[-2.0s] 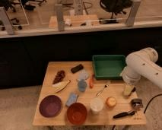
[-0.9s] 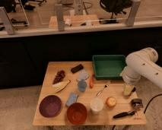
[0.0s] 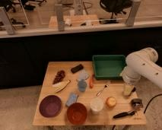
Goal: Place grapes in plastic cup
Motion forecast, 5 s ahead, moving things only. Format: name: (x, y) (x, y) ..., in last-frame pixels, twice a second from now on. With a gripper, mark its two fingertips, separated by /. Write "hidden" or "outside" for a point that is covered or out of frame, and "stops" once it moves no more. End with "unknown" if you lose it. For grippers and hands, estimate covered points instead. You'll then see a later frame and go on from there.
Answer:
robot's right gripper: (125, 94)/(120, 76) (123, 91)/(117, 73) (111, 83)/(101, 67) (98, 78)/(85, 66) (96, 77)/(82, 66) (94, 75)/(80, 66) (81, 71)/(65, 66) (75, 68)/(60, 65) (75, 68)/(60, 65) (72, 70)/(57, 67) (72, 72)/(58, 70)

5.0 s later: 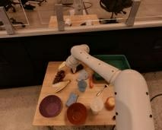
bunch of dark red grapes: (59, 77) (59, 77) (59, 77) (59, 77) (59, 78) (59, 79) (61, 75) (66, 71) (75, 75) (79, 80) (81, 84)
robot's right gripper: (72, 72)/(58, 70) (71, 73)/(57, 71) (69, 77)/(55, 74) (66, 78)/(53, 76) (60, 78)/(55, 78) (59, 77)/(59, 77) (62, 71)/(61, 71) (67, 67)/(66, 66) (78, 70)/(77, 69) (81, 76)/(80, 76) (81, 80)/(80, 80)

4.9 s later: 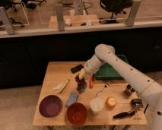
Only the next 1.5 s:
robot's right gripper: (81, 79)/(81, 79) (83, 82)/(79, 81) (88, 82)/(76, 81) (90, 82)/(76, 81)

